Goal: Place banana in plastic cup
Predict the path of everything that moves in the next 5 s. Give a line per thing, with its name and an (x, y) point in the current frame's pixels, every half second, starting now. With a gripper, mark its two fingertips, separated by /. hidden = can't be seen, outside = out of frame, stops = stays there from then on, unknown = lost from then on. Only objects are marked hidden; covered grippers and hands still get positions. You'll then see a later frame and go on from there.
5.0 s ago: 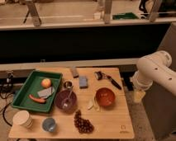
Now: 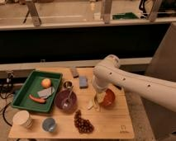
robot's right gripper: (99, 102)/(91, 83) (95, 97)/(87, 80) (95, 94)/(87, 77) (93, 91)/(85, 75) (94, 92)/(86, 76) (92, 99)/(85, 83) (91, 101)/(84, 86) (92, 104)/(84, 88) (93, 105)/(84, 90) (94, 106)/(85, 91) (95, 106)/(86, 92)

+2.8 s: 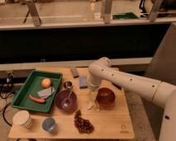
peeled banana: (94, 104) (94, 104) (94, 104) (94, 104) (94, 104) (93, 104) (92, 103) (91, 102) (90, 101) (89, 100) (87, 99)
red bowl: (105, 97) (105, 97) (105, 97) (106, 97) (106, 96) (107, 95) (107, 94) (108, 94) (108, 94) stops
robot's right gripper: (92, 101)/(85, 85) (91, 103)/(84, 87) (92, 105)/(84, 89) (93, 105)/(85, 90) (95, 106)/(86, 91) (96, 106)/(87, 92) (97, 107)/(88, 94) (95, 102)/(91, 96) (95, 95)/(94, 95) (93, 93)/(92, 92) (91, 93)/(91, 92)

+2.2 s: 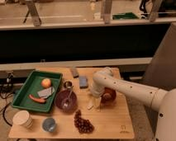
peeled banana: (94, 104) (93, 103) (92, 102) (90, 102) (89, 101) (88, 100) (87, 99) (86, 98) (85, 97) (84, 96) (83, 95)
red bowl: (107, 95) (107, 95) (108, 94) (108, 94) (108, 93) (109, 93) (109, 92) (110, 92) (110, 91) stops
robot's right gripper: (95, 106)/(86, 92) (96, 107)/(87, 93) (96, 106)/(89, 95) (94, 99)/(93, 97) (94, 94)/(93, 93) (92, 93)/(92, 92) (91, 93)/(91, 92) (89, 92)/(89, 91) (88, 92)/(87, 91) (86, 92)/(85, 91) (84, 92)/(84, 91)

